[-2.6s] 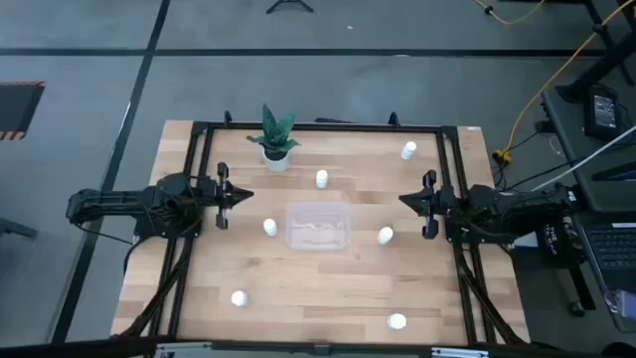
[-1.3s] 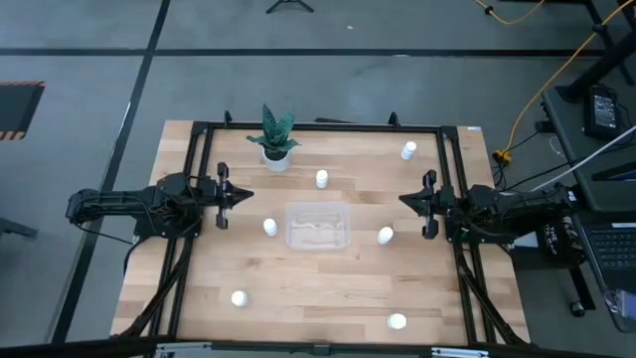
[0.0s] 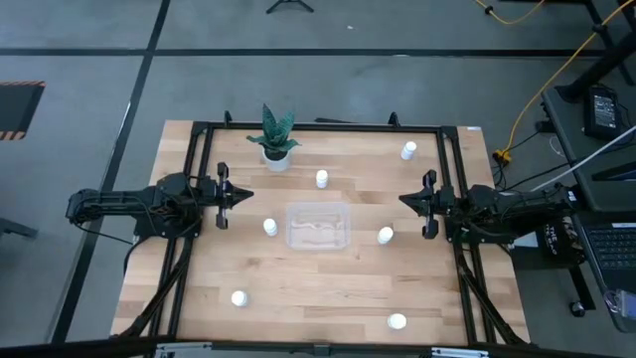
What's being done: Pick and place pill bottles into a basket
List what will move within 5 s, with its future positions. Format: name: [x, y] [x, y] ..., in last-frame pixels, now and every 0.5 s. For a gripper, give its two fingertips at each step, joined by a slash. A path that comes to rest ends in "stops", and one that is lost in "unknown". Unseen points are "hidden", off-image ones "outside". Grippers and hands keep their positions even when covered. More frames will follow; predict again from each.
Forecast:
robot's right gripper: [399, 199]/[399, 198] [399, 199]/[399, 198] [399, 199]/[399, 198] [399, 199]/[399, 198] [399, 199]/[399, 198] [399, 198]/[400, 196] [400, 188]/[401, 185] [401, 186]/[405, 173] [403, 165]/[412, 156] [408, 159]/[419, 151] [408, 153]/[419, 148]

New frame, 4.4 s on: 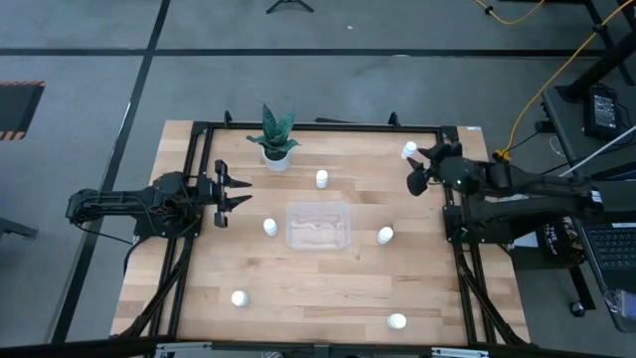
white pill bottle: [408, 150] [408, 150] [408, 150] hidden hidden hidden hidden hidden hidden hidden [386, 149]
robot's right gripper: [408, 159]/[418, 151] [407, 156]/[418, 150] [413, 144]/[424, 139] [407, 147]/[417, 142] [406, 151]/[417, 147] [407, 151]/[417, 148] [404, 150]/[414, 147] [401, 147]/[411, 143] [401, 148]/[411, 144] [402, 147]/[410, 143] [387, 148]/[393, 142]

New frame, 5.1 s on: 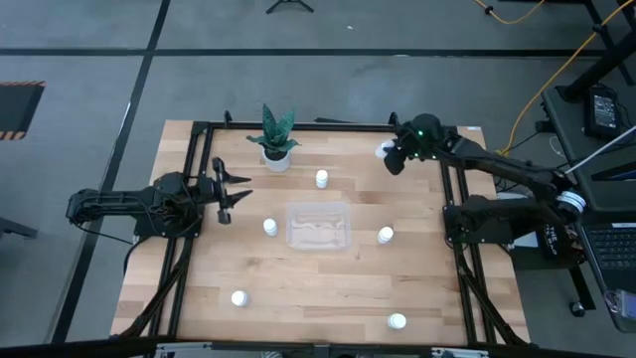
white pill bottle: [386, 149] [362, 185] [349, 206] [341, 212] [337, 212] [337, 215] [337, 217] stops
robot's right gripper: [383, 150]/[389, 144] [364, 191]/[364, 182] [353, 210]/[352, 200] [343, 215]/[343, 204] [338, 217]/[337, 206] [339, 220]/[337, 210] [337, 225]/[336, 215] stops

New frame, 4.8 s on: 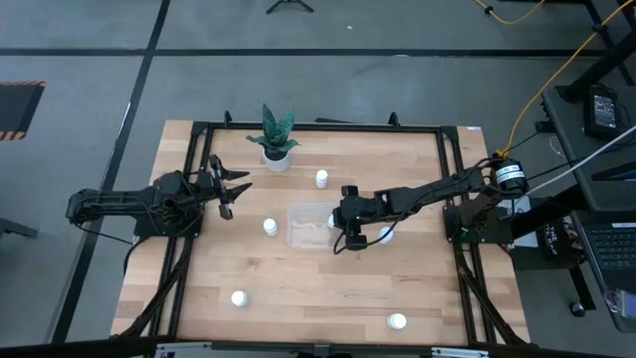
robot's left gripper: [250, 174]/[252, 183] [250, 174]/[252, 183] [250, 174]/[252, 183] [250, 174]/[252, 183] [250, 174]/[252, 183] [250, 174]/[252, 183] [253, 185]/[254, 195] [255, 195]/[255, 205] [255, 193]/[255, 205] [254, 187]/[254, 203] [262, 188]/[262, 203]
robot's right gripper: [335, 226]/[334, 215] [336, 224]/[335, 213] [337, 222]/[336, 211] [337, 223]/[337, 210] [338, 223]/[337, 208] [333, 217]/[332, 202] [343, 204]/[343, 203] [350, 206]/[351, 203] [348, 200]/[349, 198] [348, 198]/[349, 195] [349, 187]/[350, 185]

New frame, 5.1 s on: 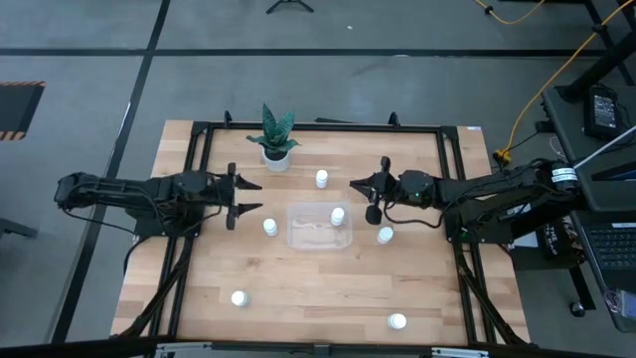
white pill bottle: [270, 227] [270, 227] [270, 227] [270, 227] [270, 227] [270, 227] [269, 227] [273, 217] [290, 213] [311, 215] [321, 217]
robot's left gripper: [263, 190]/[263, 205] [263, 215]/[262, 229] [265, 218]/[265, 232] [267, 218]/[269, 231] [273, 221]/[274, 234] [274, 222]/[274, 234] [273, 221]/[273, 231] [272, 210]/[273, 220] [296, 208]/[295, 219] [321, 210]/[319, 220] [325, 211]/[324, 220]

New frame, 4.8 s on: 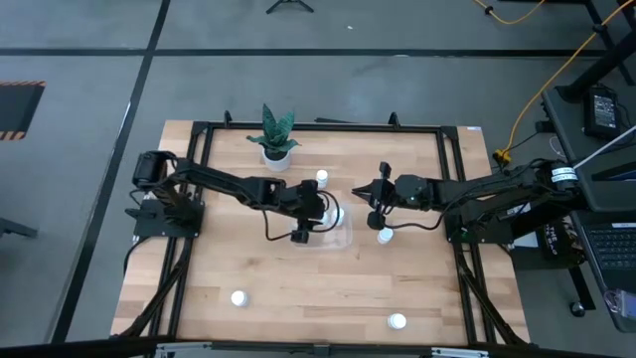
robot's left gripper: [325, 212]/[323, 222] [326, 211]/[325, 221] [326, 212]/[325, 222] [326, 209]/[324, 221] [326, 208]/[324, 221] [327, 208]/[325, 220] [328, 206]/[325, 219] [310, 201]/[307, 215] [301, 225]/[298, 239] [298, 268]/[295, 283] [271, 302]/[269, 318]

